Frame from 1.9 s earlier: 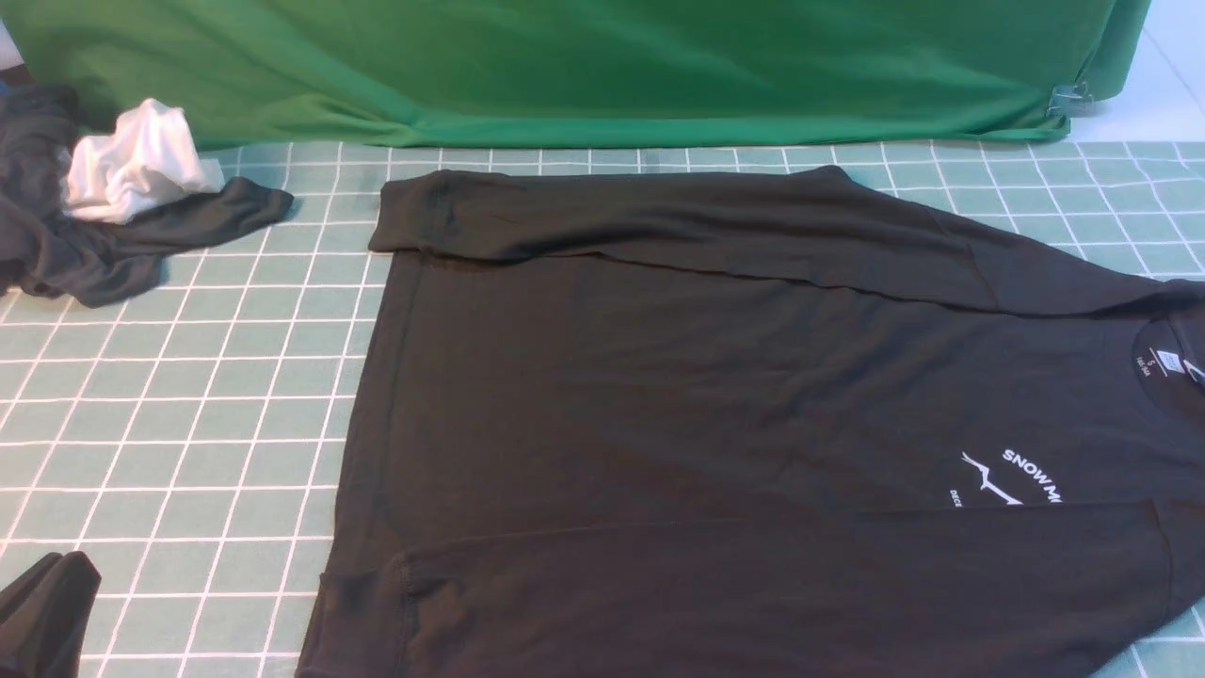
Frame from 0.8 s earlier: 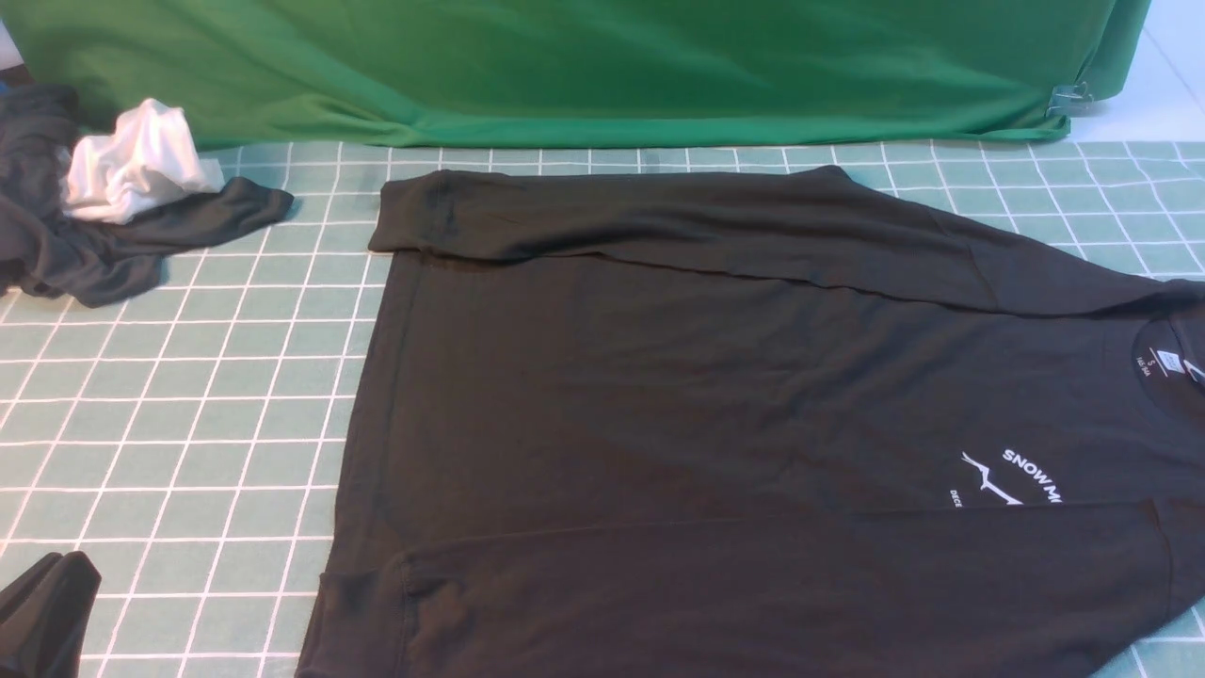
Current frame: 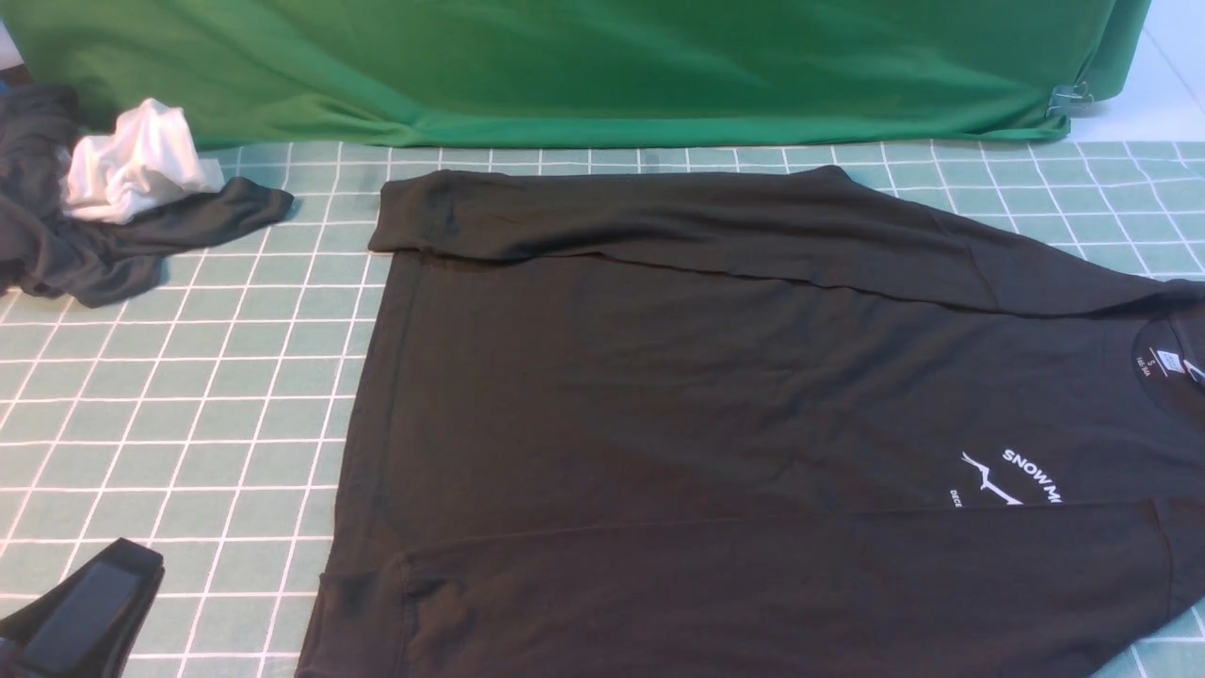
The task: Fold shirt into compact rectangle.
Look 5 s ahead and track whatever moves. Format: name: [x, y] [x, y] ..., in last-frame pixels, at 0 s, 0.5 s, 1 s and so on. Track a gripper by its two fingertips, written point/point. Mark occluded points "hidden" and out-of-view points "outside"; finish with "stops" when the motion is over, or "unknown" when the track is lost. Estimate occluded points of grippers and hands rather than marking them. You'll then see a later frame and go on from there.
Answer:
robot's left gripper: [138, 566]/[138, 564] [107, 546]/[106, 545] [86, 453]/[87, 452] [295, 632]/[303, 629] [297, 631]/[332, 622] [319, 581]/[362, 575] [350, 598]/[374, 595] [355, 560]/[357, 560] [335, 583]/[346, 582] [324, 587]/[390, 577] [353, 576]/[369, 573]

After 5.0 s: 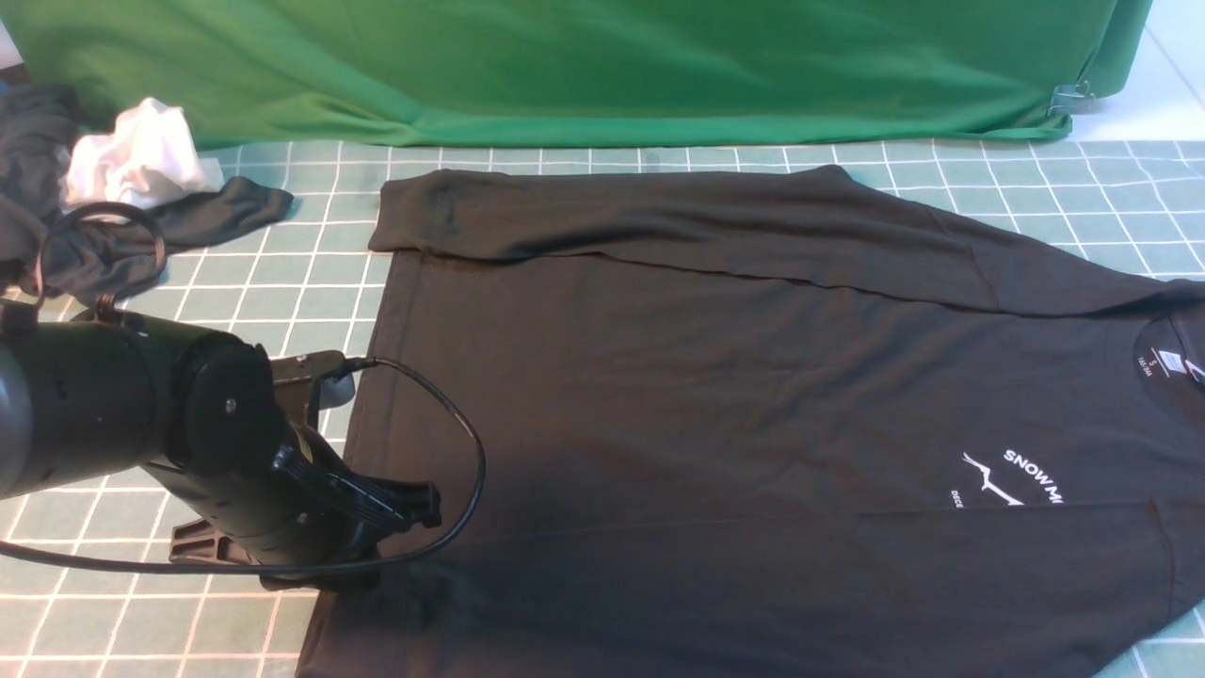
black long-sleeve shirt: [768, 433] [765, 433] [747, 424] [734, 418] stops
robot's left gripper: [353, 576]/[369, 573] [359, 499]/[361, 499] [406, 194]/[408, 194] [375, 242]/[415, 230] [362, 237]/[413, 209] [394, 230]/[427, 205] [400, 157]/[402, 156] [408, 287]/[411, 287] [393, 511]/[409, 506] [294, 496]/[393, 475] outside

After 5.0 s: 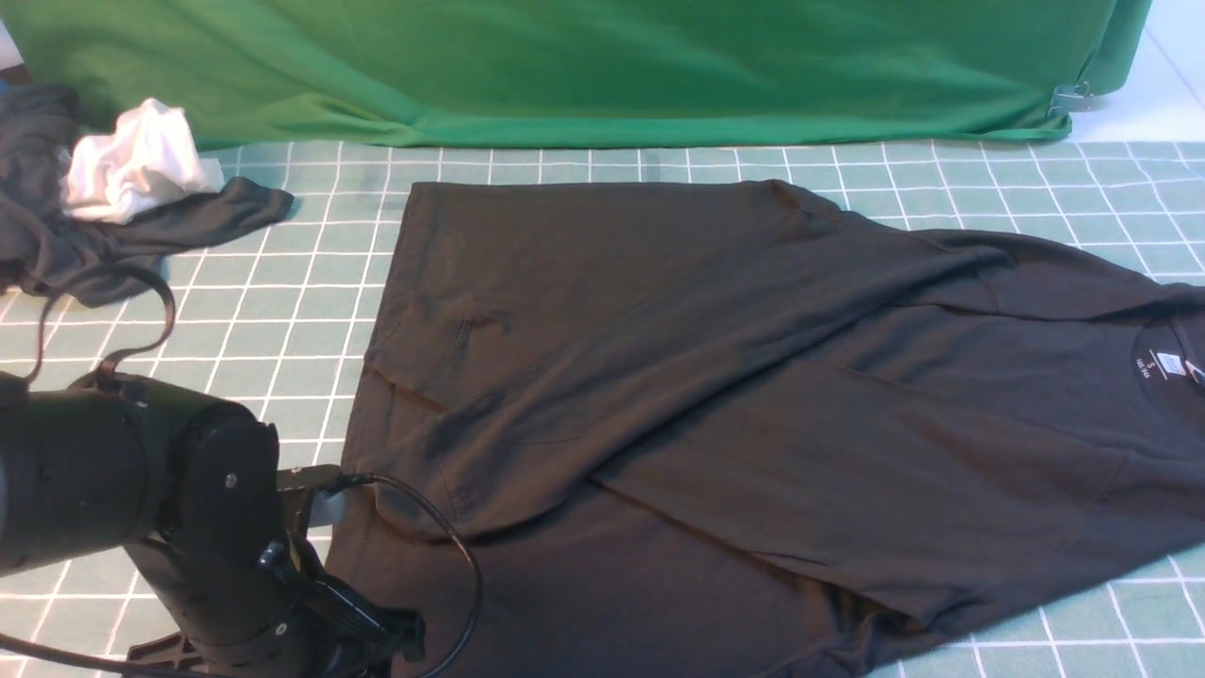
black long-sleeve shirt: [734, 424] [734, 424] [734, 424] [734, 424] [734, 424] [734, 424] [734, 424] [753, 441] [766, 441] [776, 414] [780, 370]
robot's left gripper: outside outside [307, 649]/[310, 649] [313, 632]/[316, 632] [317, 626]/[320, 626] [321, 625]/[324, 625] [322, 625]/[325, 625] [312, 619]/[315, 619] outside [322, 380]/[325, 379] [380, 236]/[383, 235]
robot's right gripper: outside outside [1102, 576]/[1156, 535] outside/[936, 598] [941, 669]/[945, 585] [937, 638]/[951, 558] [928, 633]/[935, 567] [944, 602]/[946, 594] outside [990, 447]/[993, 441] [960, 304]/[964, 300]

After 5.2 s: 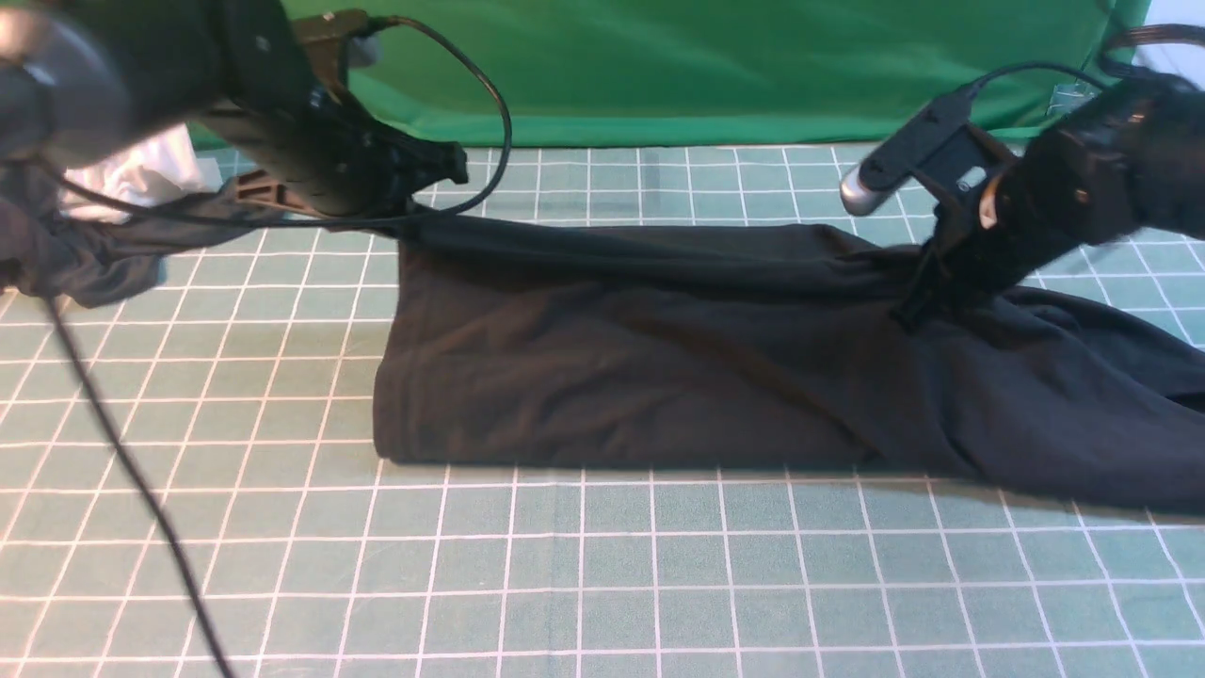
black long-sleeve shirt: [780, 358] [777, 339] [775, 325] stops
robot's left gripper: [405, 226]/[407, 226] [441, 213]/[443, 212] [382, 138]/[427, 124] [398, 152]/[414, 148] [408, 152]/[412, 151] [401, 136]/[406, 135] [469, 143]/[474, 142] [470, 156]/[475, 155] stops
robot's right gripper: [936, 281]/[940, 278] [898, 249]/[905, 243] [896, 143]/[924, 122] [851, 272]/[852, 271] [863, 134]/[865, 133] [1172, 154]/[1175, 154] outside [1151, 424]/[1191, 427] [1166, 440]/outside outside outside

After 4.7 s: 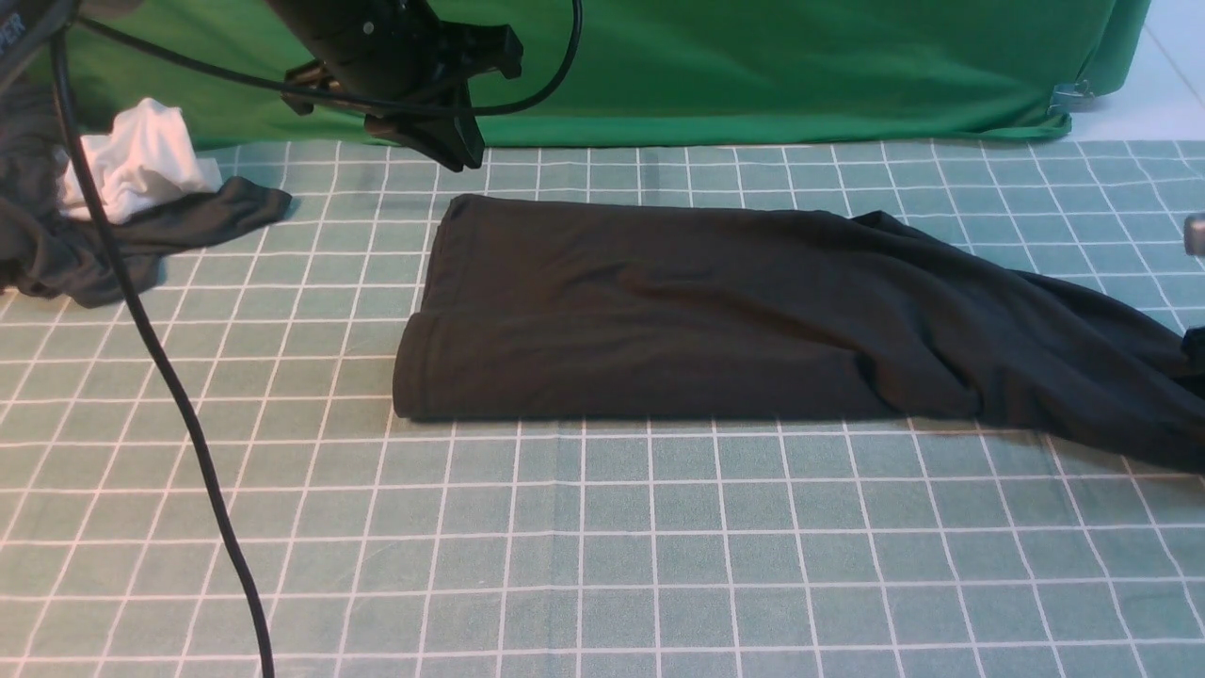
black long-sleeve shirt: [772, 322] [777, 325] [782, 327] [788, 329] [791, 330] [799, 331] [814, 334] [830, 338] [836, 366] [844, 432] [859, 486]
robot's left gripper: [467, 156]/[472, 156] [461, 157]/[466, 156] [459, 157]/[464, 156] [452, 157]/[456, 157] [454, 167]/[459, 167] [455, 171]/[460, 171] [430, 262]/[438, 261] [446, 382]/[514, 370] [476, 423]/[482, 422] [499, 584]/[506, 584] [422, 556]/[490, 559]

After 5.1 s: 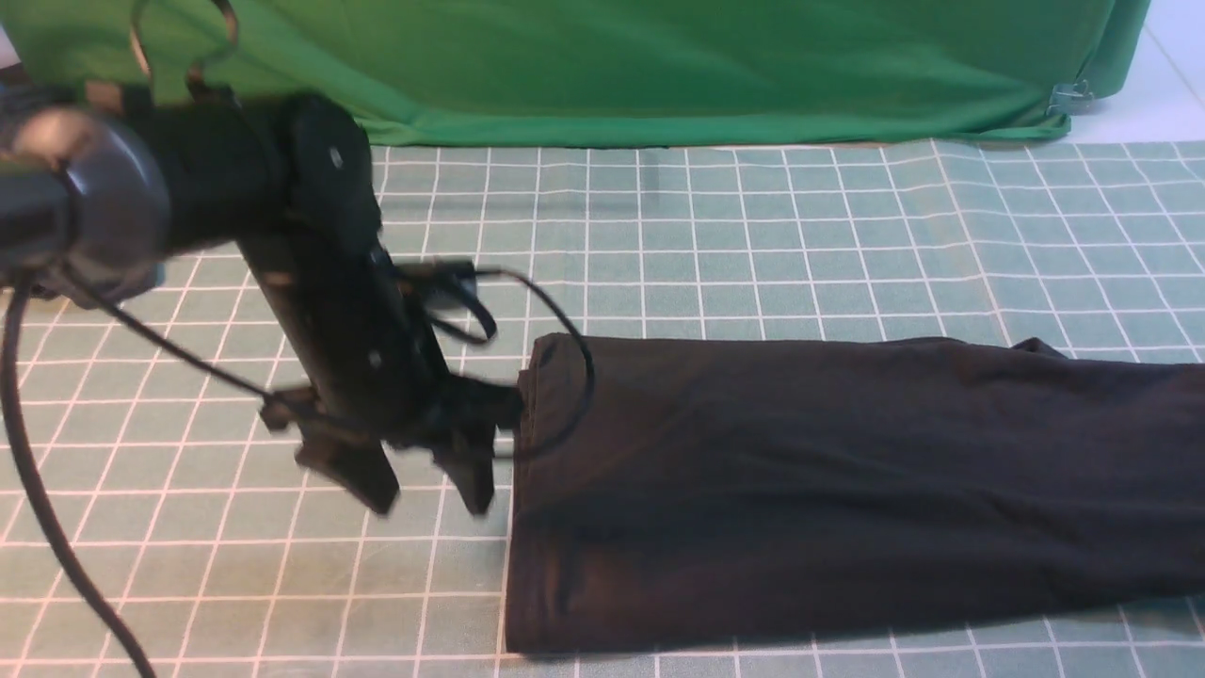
black long-sleeve shirt: [866, 486] [821, 482] [761, 492] stops
robot's left gripper: [400, 512]/[478, 516] [346, 213]/[369, 211] [409, 174]/[410, 173] [409, 169]/[411, 168] [408, 165]/[410, 165] [411, 165]/[413, 164] [402, 166]/[405, 165] [383, 167]/[385, 167] [382, 166]/[384, 165] [387, 159]/[389, 159] [392, 155]/[394, 155]
robot's right gripper: outside [1086, 269]/[1092, 269] [625, 357]/[632, 356] [503, 410]/[586, 391] [777, 208]/[782, 206] outside outside outside outside outside outside

